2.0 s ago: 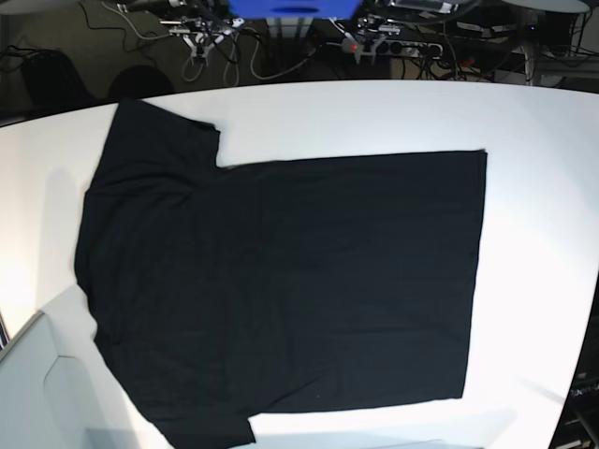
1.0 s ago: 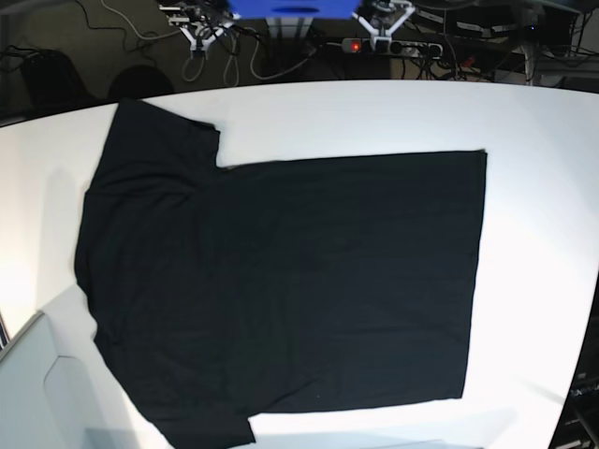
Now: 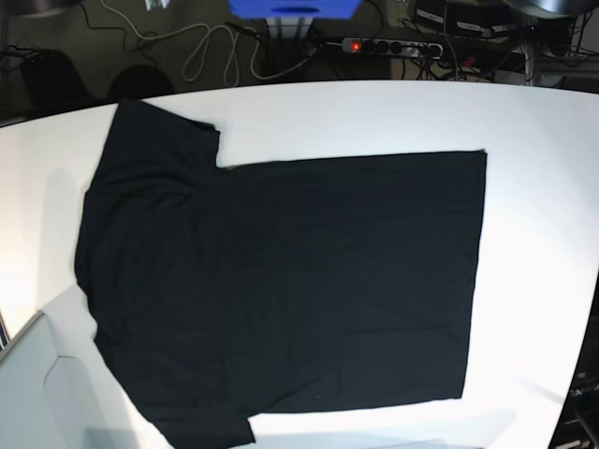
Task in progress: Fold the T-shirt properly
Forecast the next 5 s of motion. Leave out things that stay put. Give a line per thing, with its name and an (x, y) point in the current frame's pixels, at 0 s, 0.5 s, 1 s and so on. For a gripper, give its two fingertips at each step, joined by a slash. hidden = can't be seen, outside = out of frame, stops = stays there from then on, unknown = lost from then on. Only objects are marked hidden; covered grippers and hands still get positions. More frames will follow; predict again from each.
black T-shirt: (268, 277) (268, 277) (268, 277) (268, 277) (268, 277) (268, 277) (268, 277) (268, 277) (268, 276) (270, 273) (274, 267)
robot's left gripper: outside (439, 23)/(439, 23) (489, 99)/(485, 99) (516, 143)/(491, 149) (507, 153)/(486, 163) (500, 152)/(482, 160) (487, 157)/(487, 157) (486, 150)/(486, 150) (487, 147)/(486, 147) (487, 147)/(486, 147) (498, 142)/(497, 143)
robot's right gripper: outside (118, 40)/(116, 41) (100, 104)/(77, 107) (113, 127)/(77, 132) (111, 133)/(76, 138) (111, 140)/(76, 143) (95, 139)/(64, 139) (113, 134)/(82, 137) (123, 136)/(94, 137) (118, 131)/(116, 131) (80, 155)/(78, 155)

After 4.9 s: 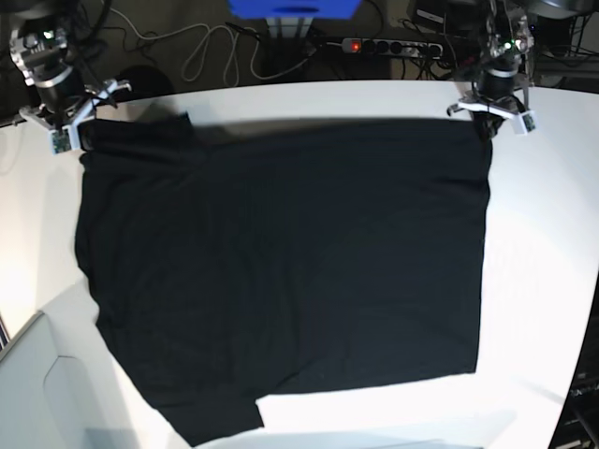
black T-shirt: (274, 265) (275, 273) (281, 294) (288, 303) (288, 307) (290, 307) stops
robot's left gripper: (497, 133)/(496, 134) (513, 154)/(512, 154) (520, 191)/(519, 191) (527, 211)/(526, 212) (521, 233)/(520, 234) (518, 228)/(518, 228) (520, 229)/(519, 229) (520, 228)/(519, 229) (522, 235)/(521, 236) (519, 236)/(518, 236) (526, 237)/(505, 252)
robot's right gripper: (79, 154)/(77, 154) (88, 179)/(86, 179) (91, 237)/(90, 238) (107, 290)/(106, 291) (117, 322)/(116, 322) (158, 341)/(156, 342) (155, 343)/(154, 343) (164, 351)/(162, 352) (163, 352)/(162, 352) (163, 352)/(161, 352) (174, 348)/(144, 352)

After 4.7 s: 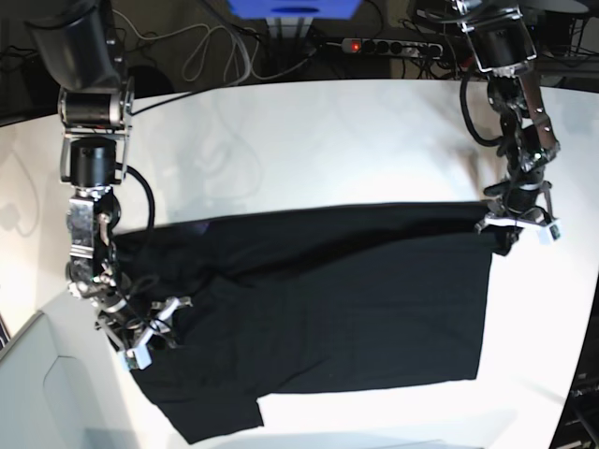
black T-shirt: (293, 307) (293, 307) (293, 307) (292, 307) (287, 306) (282, 310) (285, 323) (279, 288) (271, 240) (274, 217) (280, 214)
robot's left gripper: (519, 241)/(518, 241) (528, 231)/(506, 246) (518, 209)/(498, 225) (495, 218)/(493, 219) (496, 216)/(494, 217) (512, 203)/(511, 204) (537, 248)/(536, 249) (521, 206)/(519, 207) (512, 143)/(510, 144) (524, 117)/(522, 118) (528, 114)/(524, 118)
robot's right gripper: (169, 350)/(153, 352) (166, 344)/(136, 348) (121, 310)/(90, 313) (88, 282)/(59, 281) (88, 259)/(70, 257) (69, 266)/(67, 266) (55, 331)/(53, 331) (39, 287)/(37, 287) (31, 196)/(29, 196) (39, 182)/(37, 182) (53, 178)/(36, 180)

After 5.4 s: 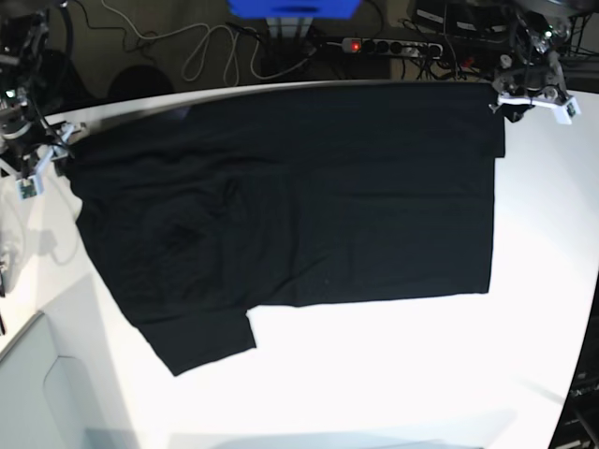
black T-shirt: (283, 209) (283, 209) (283, 209) (283, 209) (283, 209) (283, 209) (283, 209) (283, 209) (280, 205) (274, 188) (272, 168)
robot's left gripper: (535, 106)/(524, 116) (550, 118)/(535, 133) (565, 209)/(545, 226) (513, 279)/(490, 289) (502, 283)/(480, 291) (493, 283)/(491, 284) (493, 283)/(491, 284) (493, 283)/(491, 284) (487, 279)/(485, 280) (499, 258)/(497, 259) (510, 205)/(508, 206)
robot's right gripper: (49, 182)/(26, 186) (48, 184)/(24, 188) (89, 282)/(59, 285) (124, 314)/(97, 314) (136, 307)/(111, 307) (128, 336)/(104, 332) (128, 316)/(103, 313) (115, 310)/(113, 310) (99, 312)/(97, 312) (78, 295)/(76, 295) (64, 251)/(63, 251)

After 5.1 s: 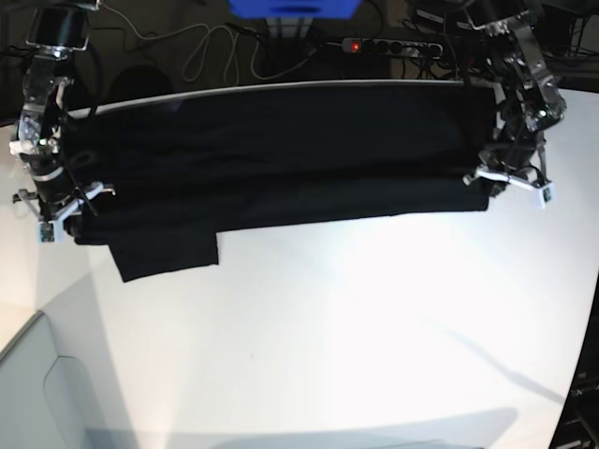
black T-shirt: (271, 164) (271, 163) (271, 163) (271, 163) (271, 163) (271, 163) (271, 163) (271, 163) (271, 163) (279, 157) (280, 153)
robot's left gripper: (505, 191)/(503, 192) (503, 177)/(502, 177) (515, 175)/(496, 188) (518, 182)/(499, 195) (509, 181)/(501, 187) (506, 183)/(505, 184) (505, 179)/(504, 180) (505, 179)/(504, 180) (506, 180)/(505, 180) (514, 192)/(513, 193) (514, 177)/(513, 178)
robot's right gripper: (66, 241)/(64, 241) (75, 227)/(73, 227) (87, 246)/(56, 246) (92, 245)/(61, 245) (91, 246)/(60, 247) (88, 265)/(57, 265) (124, 266)/(95, 266) (117, 262)/(111, 262) (113, 285)/(111, 286) (80, 237)/(78, 237) (69, 203)/(67, 204)

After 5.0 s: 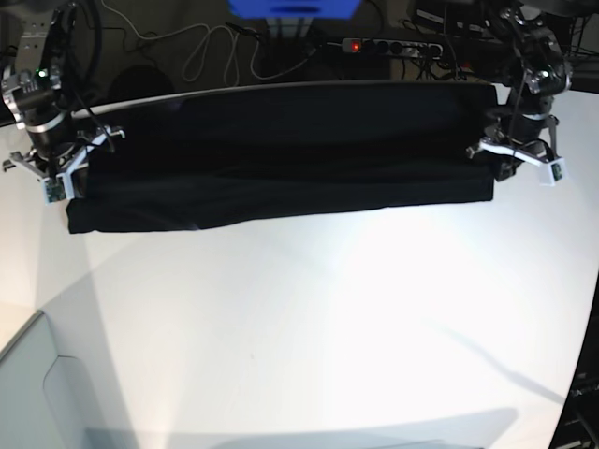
robot's left gripper: (514, 177)/(513, 178) (533, 170)/(532, 170) (516, 144)/(515, 145) (511, 131)/(510, 132) (507, 125)/(506, 126) (508, 126)/(507, 126) (508, 126)/(507, 126) (508, 125)/(507, 126) (509, 129)/(508, 130) (517, 128)/(497, 143) (511, 108)/(492, 124)
robot's right gripper: (69, 203)/(67, 204) (80, 184)/(78, 184) (74, 169)/(73, 169) (74, 167)/(72, 167) (74, 170)/(73, 170) (70, 165)/(68, 165) (86, 166)/(84, 166) (99, 162)/(71, 167) (99, 163)/(71, 168) (105, 164)/(78, 172) (106, 165)/(78, 172)

